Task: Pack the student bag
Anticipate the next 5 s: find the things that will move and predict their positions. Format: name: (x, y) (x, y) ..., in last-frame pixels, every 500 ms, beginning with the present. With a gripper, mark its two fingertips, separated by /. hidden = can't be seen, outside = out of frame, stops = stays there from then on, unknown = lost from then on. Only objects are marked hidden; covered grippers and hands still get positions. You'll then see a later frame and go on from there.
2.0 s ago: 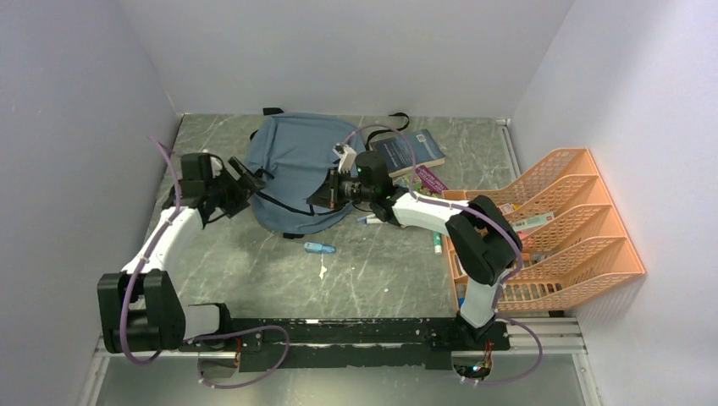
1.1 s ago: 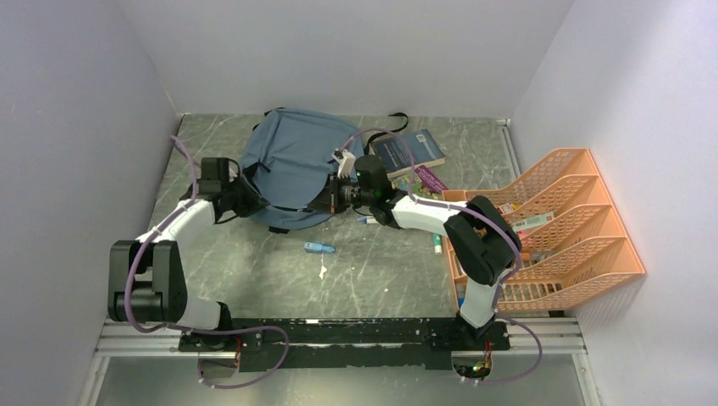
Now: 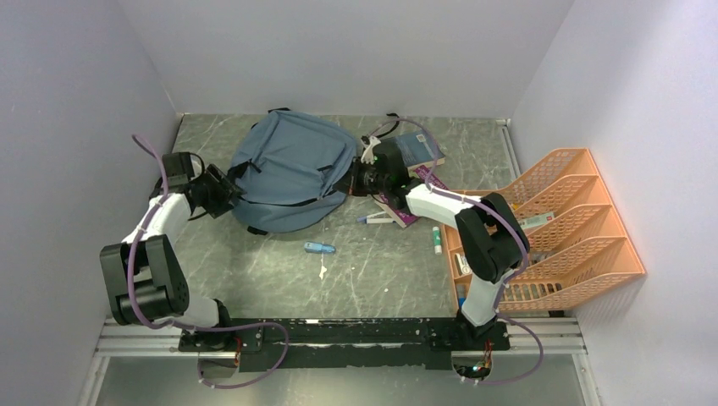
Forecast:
robot's left gripper: (235, 205)/(246, 192) (274, 193)/(293, 188) (291, 184)/(315, 192) (311, 199)/(323, 213) (307, 207)/(316, 216) (308, 215)/(309, 215) (305, 214)/(305, 214) (302, 217)/(302, 217) (284, 204)/(311, 218) (234, 218)/(260, 201) (242, 232)/(255, 220)
robot's right gripper: (334, 187)/(334, 187) (315, 192)/(315, 192) (315, 192)/(315, 192) (316, 191)/(316, 191) (317, 191)/(317, 191) (318, 190)/(318, 190) (328, 182)/(328, 182) (338, 173)/(338, 173) (336, 168)/(346, 170) (305, 175)/(322, 165) (305, 197)/(315, 179)

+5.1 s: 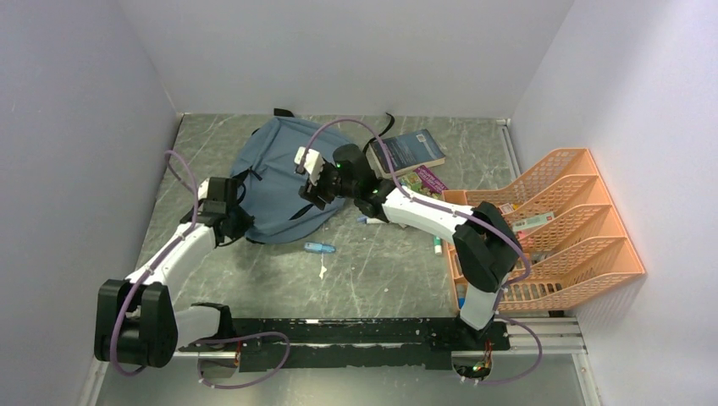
robot's left gripper: (248, 226)/(250, 224) (257, 214)/(257, 214) (260, 210)/(260, 210) (261, 219)/(261, 219) (262, 219)/(262, 219) (262, 219)/(262, 219) (261, 219)/(262, 219) (252, 216)/(268, 204) (252, 218)/(268, 206) (259, 213)/(259, 213) (253, 206)/(253, 206)
robot's right gripper: (301, 196)/(308, 177) (300, 219)/(300, 198) (296, 225)/(295, 206) (295, 211)/(295, 192) (302, 215)/(301, 197) (298, 224)/(297, 206) (293, 222)/(293, 221) (291, 191)/(291, 191) (309, 165)/(309, 165) (330, 154)/(330, 154) (339, 150)/(343, 150)

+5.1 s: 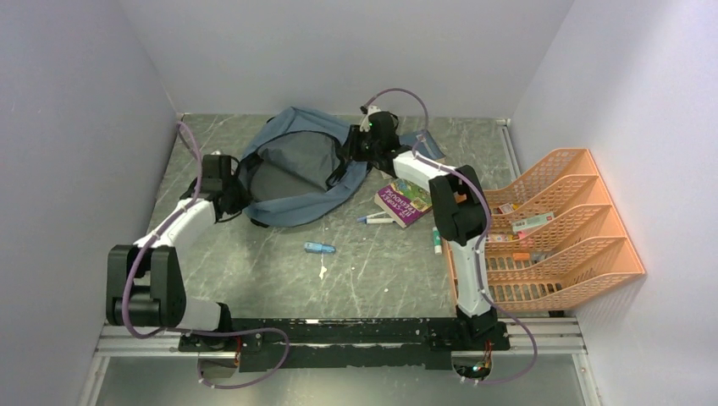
purple paperback book: (411, 196) (411, 196) (411, 196) (411, 196) (411, 196) (411, 196) (411, 196) (411, 196) (412, 195) (414, 192) (415, 173)
robot's left gripper: (249, 202)/(249, 202) (224, 173)/(234, 168) (217, 167)/(242, 153) (273, 188)/(295, 181) (275, 194)/(296, 186) (278, 197)/(298, 189) stops
robot's right gripper: (340, 152)/(347, 152) (344, 147)/(356, 147) (365, 145)/(386, 145) (372, 151)/(402, 152) (389, 182)/(420, 184) (365, 205)/(390, 188) (370, 204)/(387, 182) (375, 206)/(389, 183) (382, 203)/(393, 183) (387, 198)/(390, 192) (394, 170)/(396, 167)

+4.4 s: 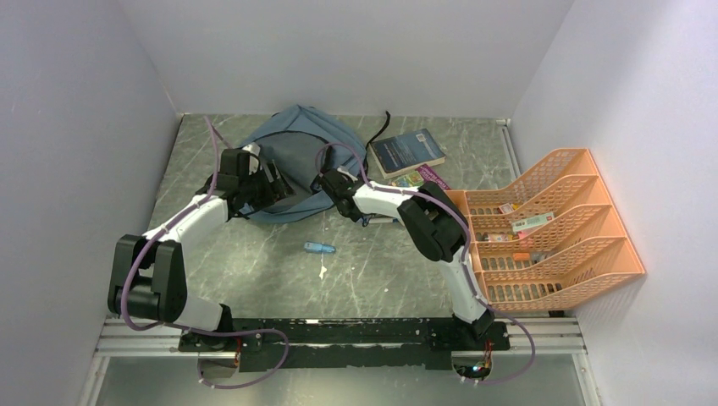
purple paperback book: (414, 194) (415, 176) (405, 150) (380, 138) (349, 143) (341, 136) (342, 139) (338, 139) (317, 138) (263, 151) (221, 170)
robot's left gripper: (275, 201)/(294, 192) (276, 201)/(295, 193) (290, 186)/(307, 180) (294, 172)/(310, 168) (290, 163)/(307, 164) (303, 132)/(312, 142) (326, 146)/(323, 149) (326, 151)/(325, 152) (306, 138)/(308, 139) (243, 164)/(249, 161) (210, 170)/(217, 167)
robot's right gripper: (386, 199)/(391, 191) (393, 175)/(395, 172) (402, 129)/(407, 127) (382, 128)/(388, 127) (372, 122)/(375, 123) (376, 117)/(376, 118) (377, 118)/(376, 119) (377, 117)/(377, 118) (393, 104)/(406, 109) (330, 151)/(351, 141) (272, 181)/(286, 158)

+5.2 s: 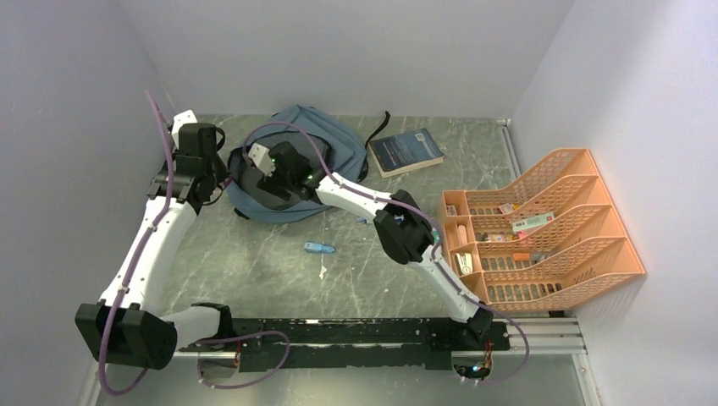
purple paperback book: (220, 170) (218, 170) (229, 167) (243, 165) (253, 165) (266, 165) (278, 164) (290, 164) (298, 164) stops
robot's left gripper: (210, 172)/(217, 168) (208, 174)/(215, 171) (221, 171)/(229, 168) (244, 167)/(250, 165) (245, 174)/(251, 171) (263, 182)/(268, 178) (279, 170)/(282, 166) (298, 165)/(300, 161) (304, 166)/(314, 150) (283, 177)/(300, 159) (244, 177)/(265, 161)
robot's right gripper: (280, 186)/(292, 163) (295, 178)/(301, 163) (298, 169)/(298, 169) (300, 149)/(300, 149) (298, 150)/(298, 150) stops

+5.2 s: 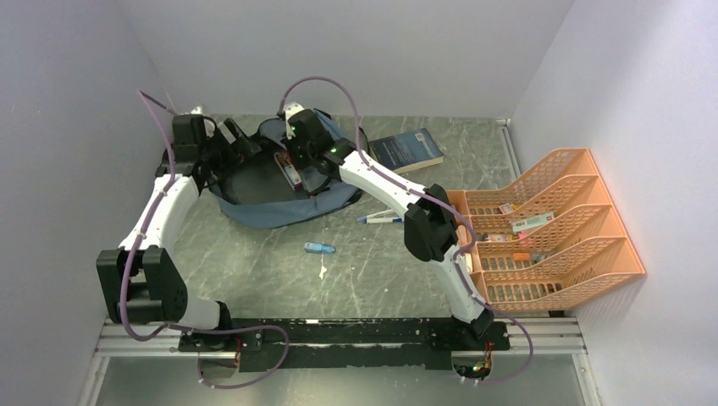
dark blue book: (407, 153) (407, 153) (407, 153) (407, 153) (407, 153) (405, 154) (393, 162) (385, 176) (386, 177) (386, 181) (387, 190)
robot's left gripper: (237, 165)/(259, 149) (236, 137)/(259, 124) (241, 148)/(265, 139) (253, 152)/(277, 145) (256, 150)/(279, 144) (269, 151)/(290, 148) (297, 162)/(318, 163) (333, 161)/(354, 164) (335, 170)/(357, 172) (333, 184)/(355, 186) (341, 189)/(362, 192)
robot's right gripper: (291, 159)/(293, 158) (307, 161)/(321, 153) (371, 129)/(393, 131) (404, 137)/(427, 143) (421, 135)/(443, 140) (416, 140)/(434, 142) (400, 150)/(414, 147) (403, 172)/(416, 170) (398, 143)/(413, 141) (395, 155)/(407, 154) (400, 186)/(411, 187)

